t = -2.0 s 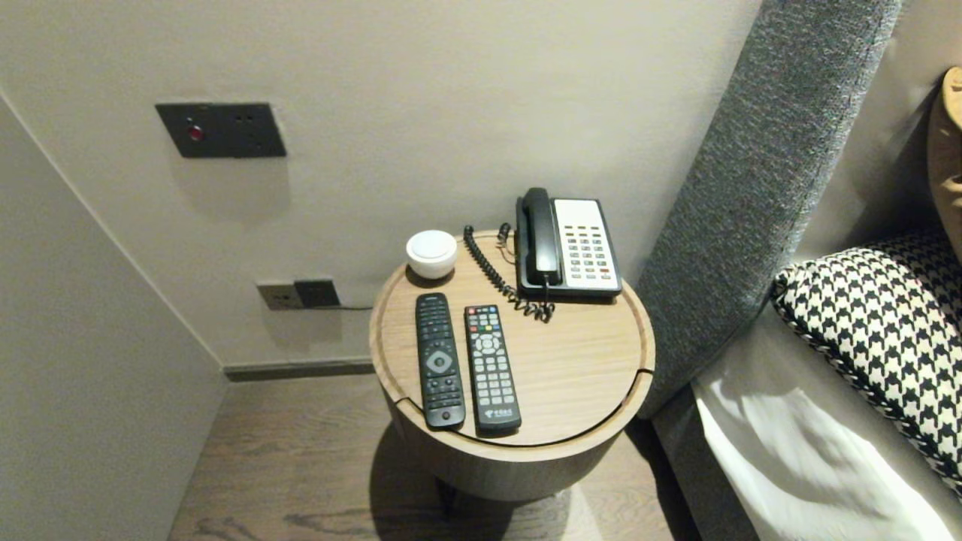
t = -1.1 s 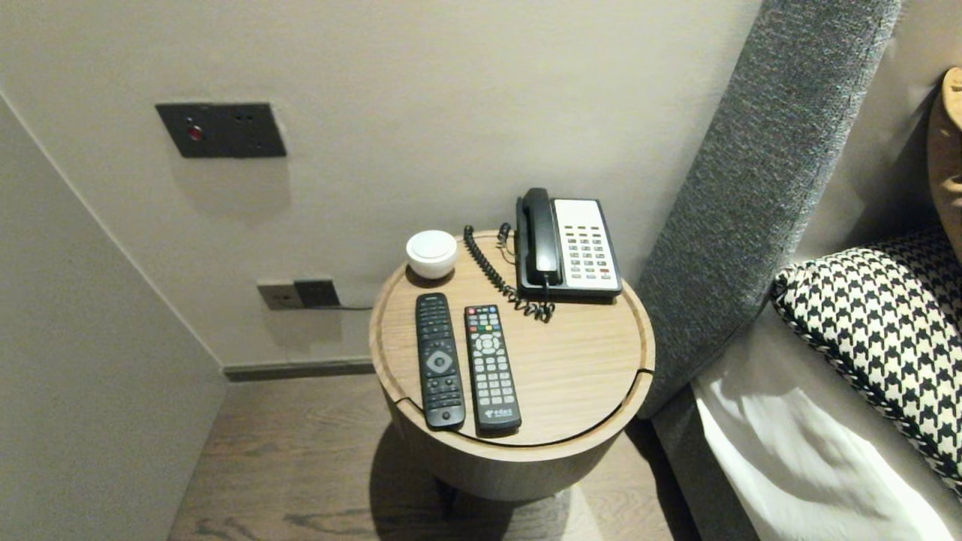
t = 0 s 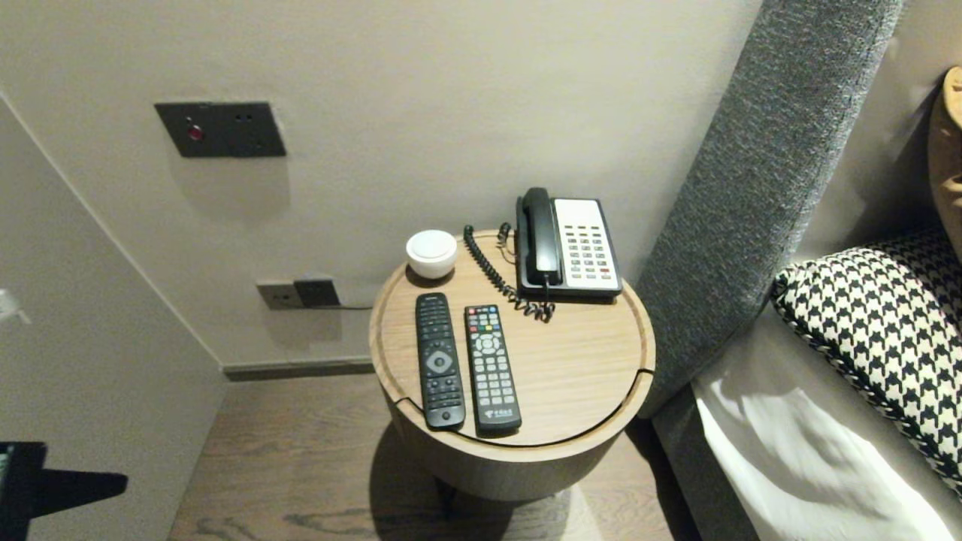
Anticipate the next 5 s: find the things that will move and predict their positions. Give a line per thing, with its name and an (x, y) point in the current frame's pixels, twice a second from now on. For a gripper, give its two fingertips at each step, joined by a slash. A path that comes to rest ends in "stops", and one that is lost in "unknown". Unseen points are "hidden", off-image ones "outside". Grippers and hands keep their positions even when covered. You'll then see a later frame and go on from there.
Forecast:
wooden drawer with curved front: (517, 424) (517, 424) (517, 424) (517, 424) (517, 424) (517, 427) (521, 442) (527, 465) (532, 477) (536, 487) (541, 497)
robot's left gripper: (126, 478)/(128, 478) (279, 433)/(281, 433) (367, 418)/(368, 417) (391, 405)/(393, 405) (401, 396)/(403, 396) (412, 402)/(413, 402) (412, 418)/(414, 417) (412, 446)/(414, 445) (411, 481)/(413, 481) (398, 521)/(400, 521) (398, 536)/(400, 536)

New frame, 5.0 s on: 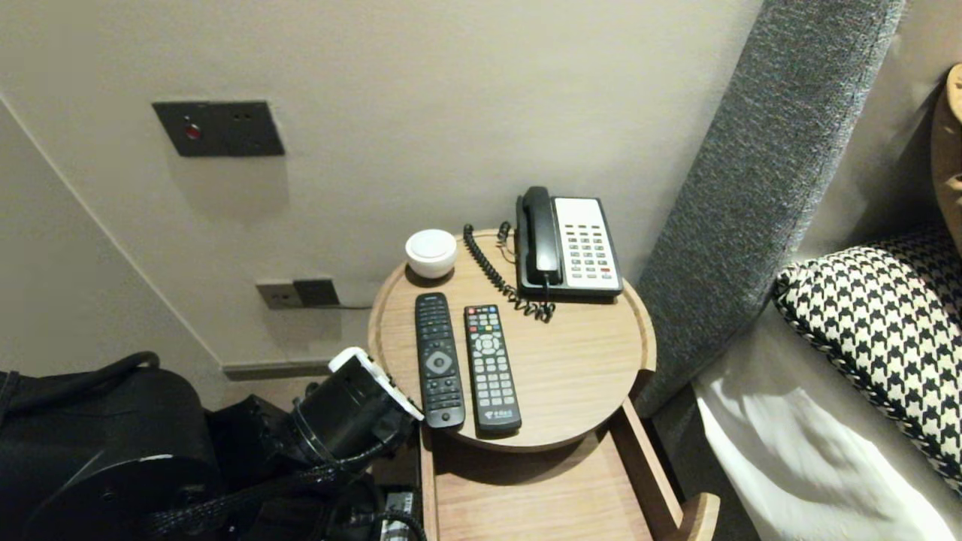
robot's left gripper: (398, 536)/(400, 536) (419, 504)/(420, 504) (418, 522)/(420, 522) outside outside outside outside (413, 531)/(415, 531) (387, 381)/(388, 380) (376, 335)/(419, 326) (376, 336)/(441, 321)

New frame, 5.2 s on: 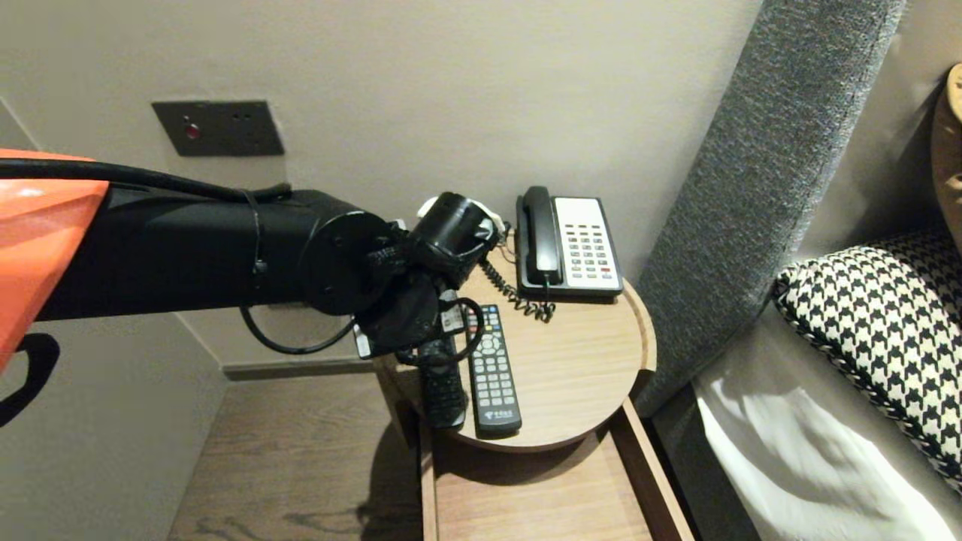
black remote with round pad: (439, 362) (439, 362) (439, 362) (439, 362) (439, 362) (439, 362) (439, 362) (437, 363) (434, 365) (430, 381) (425, 408)
robot's left gripper: (383, 337)/(451, 320) (393, 347)/(466, 331) (394, 349)/(468, 334) (393, 349)/(468, 336) (392, 342)/(467, 330) (390, 343)/(465, 330) (390, 346)/(465, 334) (389, 350)/(463, 337) (407, 349)/(446, 341) (404, 336)/(440, 328) (391, 331)/(434, 322)

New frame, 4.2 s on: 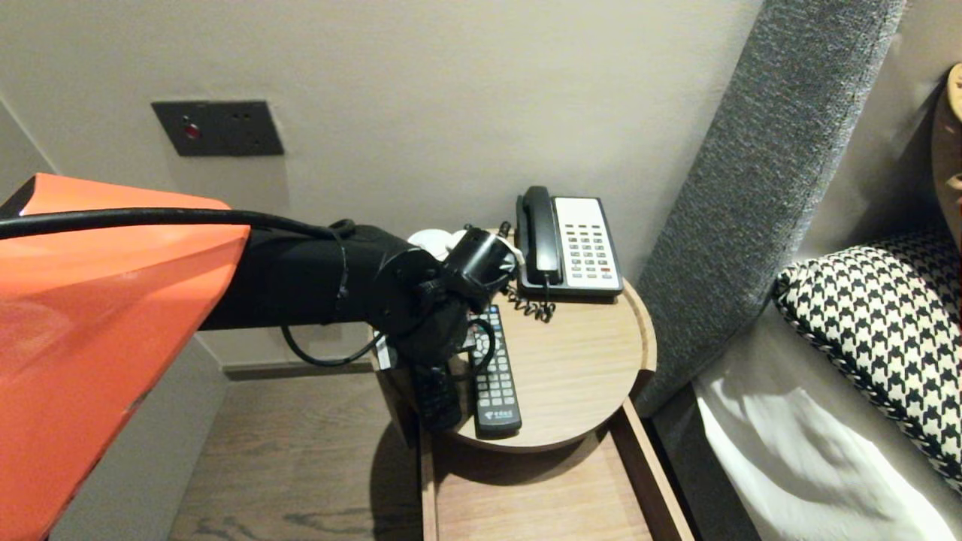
black remote with round pad: (433, 365) (428, 392) (423, 418) (423, 446) (520, 457) (575, 519) hidden hidden hidden hidden hidden
robot's left gripper: (409, 346)/(444, 339) (398, 327)/(436, 319) (387, 355)/(434, 347) (420, 402)/(471, 402) (523, 411)/(578, 434) (569, 461)/(623, 499) (611, 497)/(665, 539) (614, 511)/outside (592, 489)/(635, 520) (568, 483)/(608, 509) (550, 467)/(589, 488)

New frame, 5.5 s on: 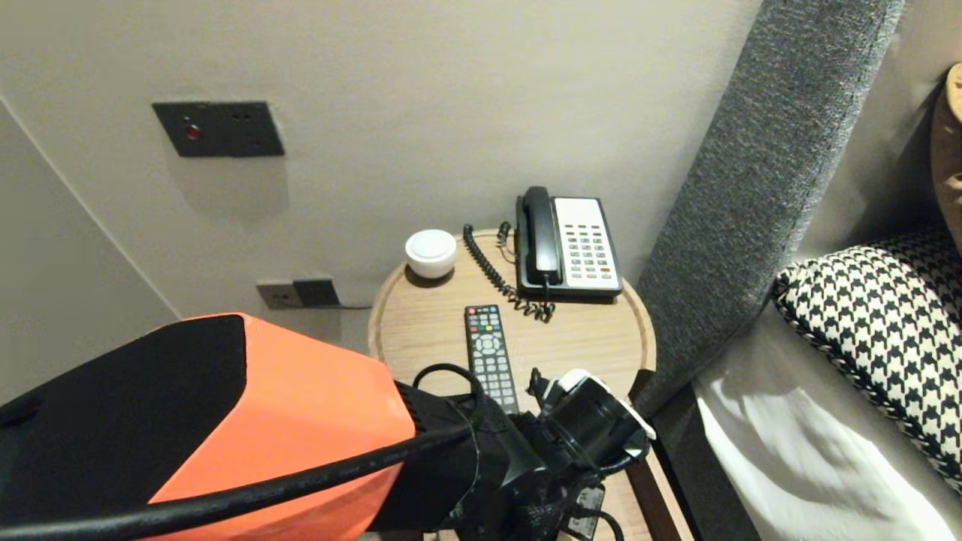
robot's left gripper: (536, 476)/(575, 495) (504, 462)/(541, 477) (496, 462)/(532, 476) (503, 474)/(540, 490) (500, 482)/(537, 499) (498, 490)/(536, 508) (498, 495)/(536, 514) (496, 492)/(533, 509) (505, 486)/(542, 502) (510, 484)/(546, 500) (508, 478)/(544, 493)

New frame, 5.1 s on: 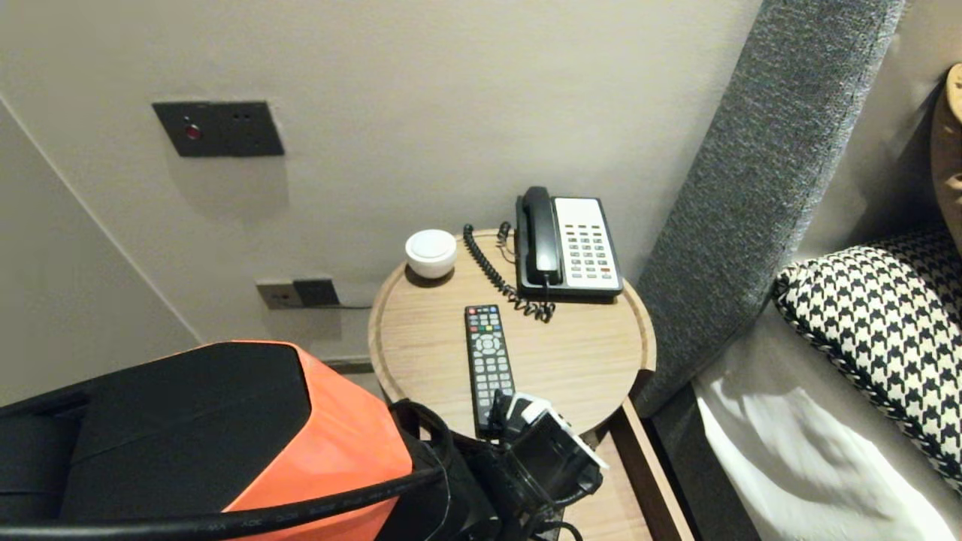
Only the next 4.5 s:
robot's left gripper: (507, 479)/(542, 494) (504, 478)/(539, 492) (502, 476)/(538, 491) (493, 469)/(553, 494) (471, 479)/(543, 512) (457, 498)/(514, 528) (469, 513)/(471, 513) (482, 452)/(483, 452) (460, 324)/(462, 324) (448, 298)/(470, 293)

